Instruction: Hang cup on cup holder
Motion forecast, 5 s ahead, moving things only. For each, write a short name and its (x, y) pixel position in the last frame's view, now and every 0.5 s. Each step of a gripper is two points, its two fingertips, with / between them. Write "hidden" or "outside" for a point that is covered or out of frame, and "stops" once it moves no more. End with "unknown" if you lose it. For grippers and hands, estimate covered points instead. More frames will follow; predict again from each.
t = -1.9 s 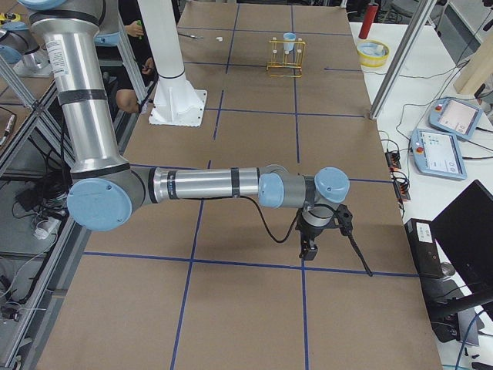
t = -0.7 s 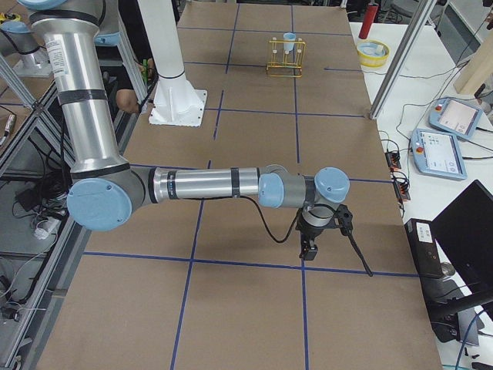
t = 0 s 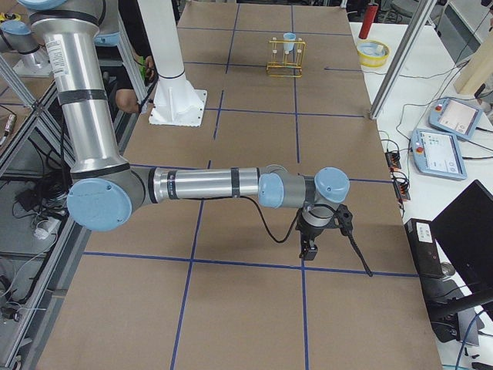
robot's left gripper: outside/(273, 6) (270, 8)/(271, 15) (268, 21)/(271, 27) (268, 31)/(272, 36) (272, 30)/(277, 35) (275, 35)/(279, 41) (278, 37)/(282, 43) (279, 37)/(284, 44) (281, 40)/(285, 47) (279, 42)/(283, 50) (278, 43)/(282, 51)

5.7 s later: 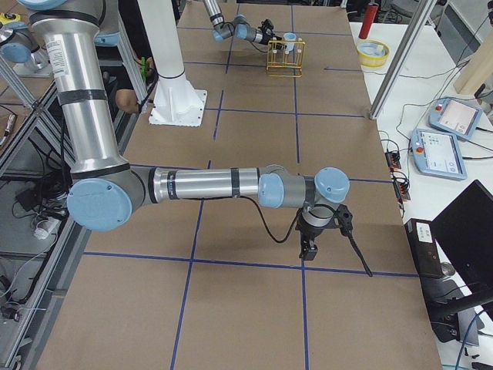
light blue cup: (289, 42) (289, 42) (290, 42) (290, 41) (291, 40) (296, 26) (300, 15) hidden hidden hidden hidden
robot's left gripper: (281, 42)/(285, 50) (283, 42)/(288, 49) (285, 42)/(290, 49) (286, 43)/(291, 50) (289, 43)/(293, 48) (294, 34)/(297, 39) (301, 10)/(303, 15) outside/(300, 1) outside outside (283, 3)/outside

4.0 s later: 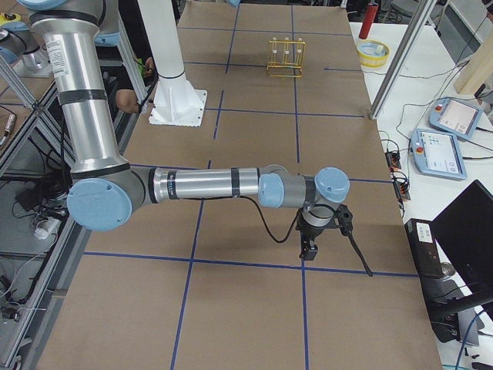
light blue cup: hidden hidden hidden hidden (280, 1) (279, 8) (278, 14) (278, 20) (277, 25) (276, 33) (274, 41)
robot's left gripper: outside outside (283, 3)/outside (282, 4)/outside (282, 3)/outside (281, 9)/(283, 1) (280, 20)/(280, 13) (280, 27)/(280, 20) (280, 31)/(280, 25) (280, 34)/(280, 28) (280, 35)/(280, 29)

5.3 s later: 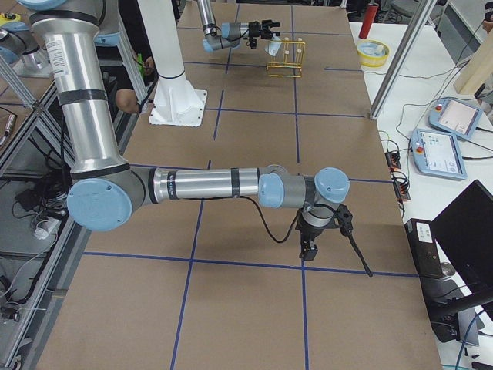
robot's left gripper: (278, 36)/(278, 28) (278, 32)/(278, 23) (279, 23)/(281, 11) (286, 15)/outside (291, 12)/outside (288, 9)/outside (282, 4)/(290, 0) outside outside/(277, 0) outside outside

